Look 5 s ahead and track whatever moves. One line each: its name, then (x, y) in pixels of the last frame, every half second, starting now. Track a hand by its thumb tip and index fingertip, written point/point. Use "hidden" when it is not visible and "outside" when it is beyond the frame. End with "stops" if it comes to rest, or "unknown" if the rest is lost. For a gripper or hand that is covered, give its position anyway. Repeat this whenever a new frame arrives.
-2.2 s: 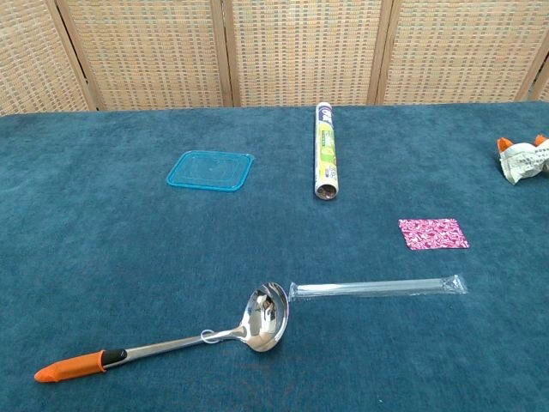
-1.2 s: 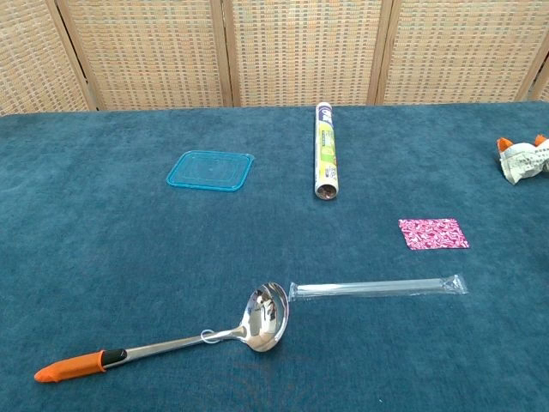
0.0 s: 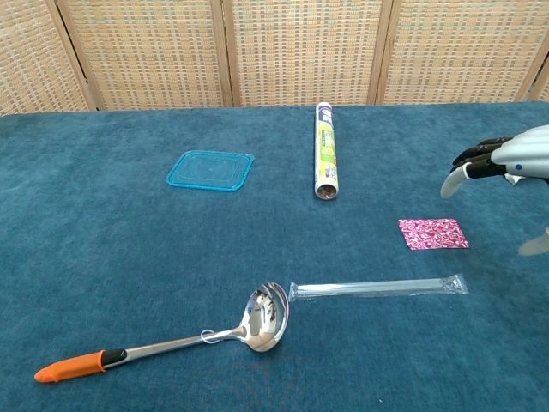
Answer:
pink patterned playing card: (433, 233) (433, 233) (433, 233) (434, 233) (435, 233) (443, 233) (443, 233) (446, 233) (460, 232) (480, 231) (487, 230)
pink patterned playing card: (433, 233) (433, 233) (433, 233) (433, 233) (434, 233) (436, 233) (436, 233) (437, 233) (440, 233) (444, 233) (445, 233)
five-fingered robot hand: (521, 252)/(445, 196) (507, 265)/(434, 217) (508, 271)/(436, 226) (512, 276)/(442, 233) (516, 280)/(445, 237) (533, 278)/(462, 235) (525, 274)/(454, 232) (504, 273)/(435, 233) (517, 276)/(447, 236) (540, 275)/(472, 235) (547, 273)/(488, 232)

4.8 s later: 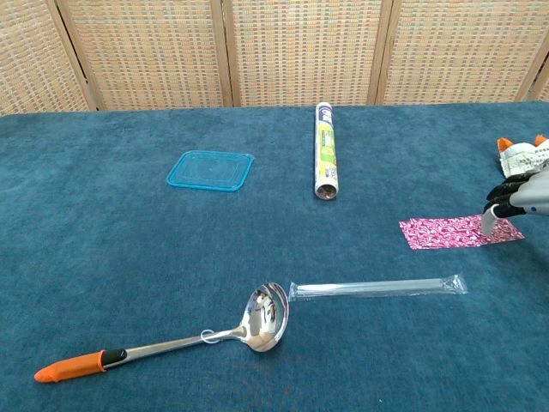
pink patterned playing card: (487, 230) (487, 230) (487, 230) (498, 228) (510, 225) stops
pink patterned playing card: (445, 233) (445, 233) (445, 233) (445, 233) (445, 233) (445, 233) (445, 233) (445, 231) (443, 221) (441, 210) (440, 209)
five-fingered robot hand: (547, 274)/(486, 233) (547, 271)/(491, 231) (546, 268)/(475, 228) (547, 270)/(491, 232) (547, 265)/(504, 224) (532, 270)/(464, 228) (513, 278)/(441, 237) (513, 275)/(442, 236) (507, 263)/(440, 226) (499, 248)/(436, 213) (492, 234)/(431, 200)

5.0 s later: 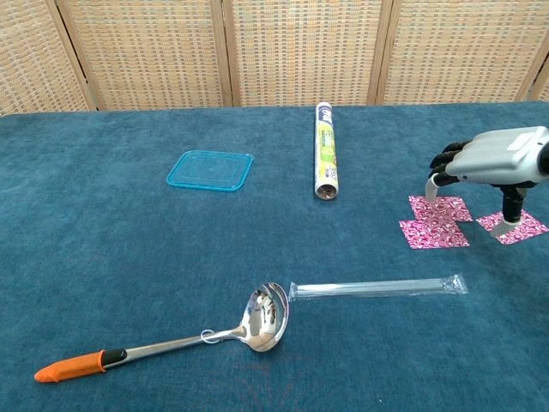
five-fingered robot hand: (492, 234)/(431, 200) (510, 246)/(447, 211) (504, 238)/(443, 203) (505, 225)/(448, 192) (523, 221)/(473, 187) (535, 226)/(486, 191) (525, 234)/(478, 199) (507, 238)/(461, 205) (486, 246)/(442, 213) (469, 246)/(429, 214) (460, 245)/(422, 213)

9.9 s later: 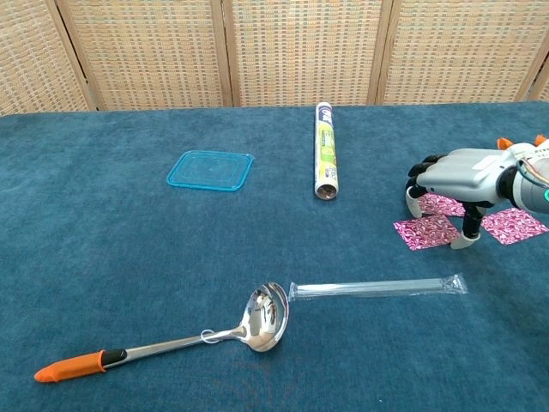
pink patterned playing card: (427, 232) (426, 232) (426, 232) (424, 231) (428, 216) (466, 206) (495, 202) (510, 209) (516, 212) (513, 223) (513, 223)
five-fingered robot hand: (452, 246)/(418, 216) (450, 246)/(418, 216) (450, 246)/(418, 216) (448, 245)/(416, 215) (453, 230)/(420, 200) (491, 219)/(454, 190) (522, 214)/(484, 185) (536, 220)/(498, 192) (543, 221)/(505, 194) (540, 221)/(495, 191) (522, 221)/(474, 191)

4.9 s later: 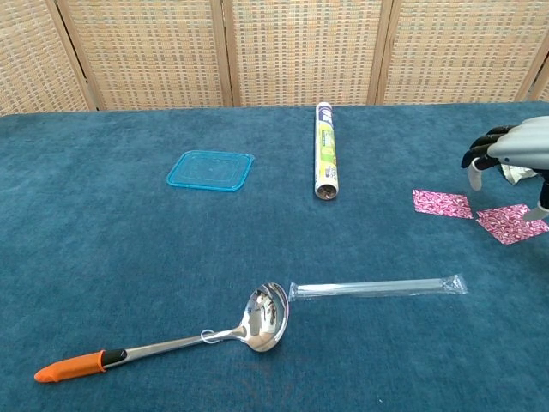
five-fingered robot hand: (525, 219)/(477, 189) (511, 228)/(461, 199) (507, 238)/(457, 209) (512, 244)/(462, 215) (512, 242)/(463, 213) (514, 244)/(466, 215) (513, 245)/(466, 218) (507, 238)/(461, 212) (494, 225)/(449, 198) (463, 212)/(423, 186) (455, 205)/(418, 180)

